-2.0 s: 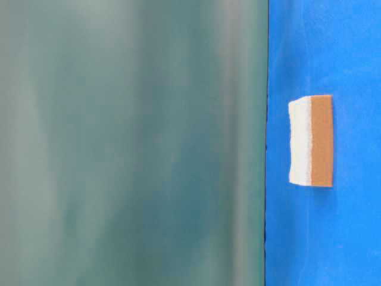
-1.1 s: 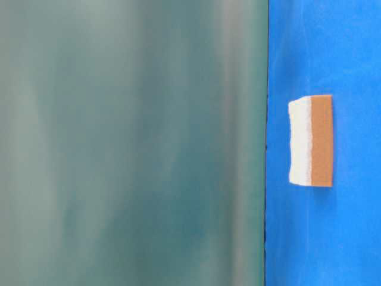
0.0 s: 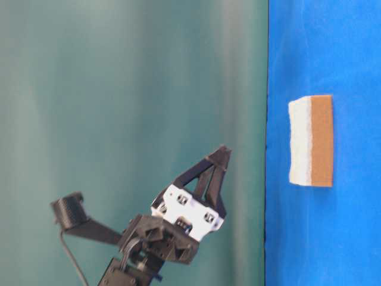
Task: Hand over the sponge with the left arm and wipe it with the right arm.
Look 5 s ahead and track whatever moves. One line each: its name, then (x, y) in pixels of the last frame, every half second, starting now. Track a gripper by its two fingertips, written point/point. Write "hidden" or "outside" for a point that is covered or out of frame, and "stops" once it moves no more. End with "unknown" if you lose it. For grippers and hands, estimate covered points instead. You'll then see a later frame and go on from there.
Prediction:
white and orange sponge: (311, 141) (311, 141) (311, 141) (311, 140) (290, 144) (234, 155) (227, 163) (229, 164) stops
left gripper: (228, 148)/(223, 147) (270, 154)/(262, 152) (311, 156)/(299, 155) (331, 155)/(317, 154) (309, 158)/(299, 157) (251, 173)/(246, 171) (248, 185)/(242, 183) (250, 186)/(243, 184) stops
right gripper: outside outside outside outside outside outside outside (102, 7)/(110, 5) (140, 91)/(145, 85) (177, 140)/(181, 134) (208, 148)/(210, 141)

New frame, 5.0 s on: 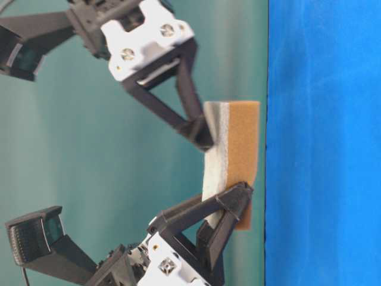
white and orange sponge: (230, 164) (236, 167) (237, 166) (239, 148) (240, 125) (294, 140) (344, 142) (337, 142) (347, 145) (360, 146) (341, 141)
left gripper: (251, 186)/(245, 184) (253, 188)/(246, 185) (250, 185)/(244, 182) (234, 203)/(219, 195) (192, 268)/(182, 249) stops
right gripper: (208, 148)/(211, 141) (240, 154)/(236, 147) (239, 150)/(235, 145) (237, 130)/(234, 128) (240, 104)/(236, 103) (292, 126)/(287, 124) (343, 129)/(338, 127) (335, 130)/(330, 128) (349, 132)/(343, 129) (366, 131)/(359, 129) (340, 128)/(335, 127)

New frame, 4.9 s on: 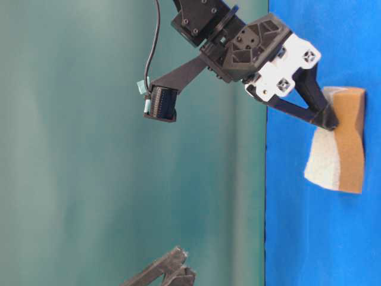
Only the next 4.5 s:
white and orange sponge: (338, 140) (353, 145) (363, 147) (361, 146) (362, 146) (364, 148) stops
left gripper: (193, 270)/(183, 249) (193, 270)/(183, 249) (193, 272)/(182, 250) (193, 273)/(182, 250) (193, 273)/(182, 250) (193, 273)/(182, 250) (193, 273)/(182, 250) (190, 276)/(180, 254) (180, 285)/(172, 267) outside
right gripper: (335, 127)/(330, 126) (359, 131)/(353, 129) (371, 131)/(365, 129) (361, 131)/(355, 129) (360, 132)/(351, 129) (353, 132)/(333, 128) (280, 134)/(272, 129) (196, 95)/(200, 90) (156, 29)/(161, 25) outside

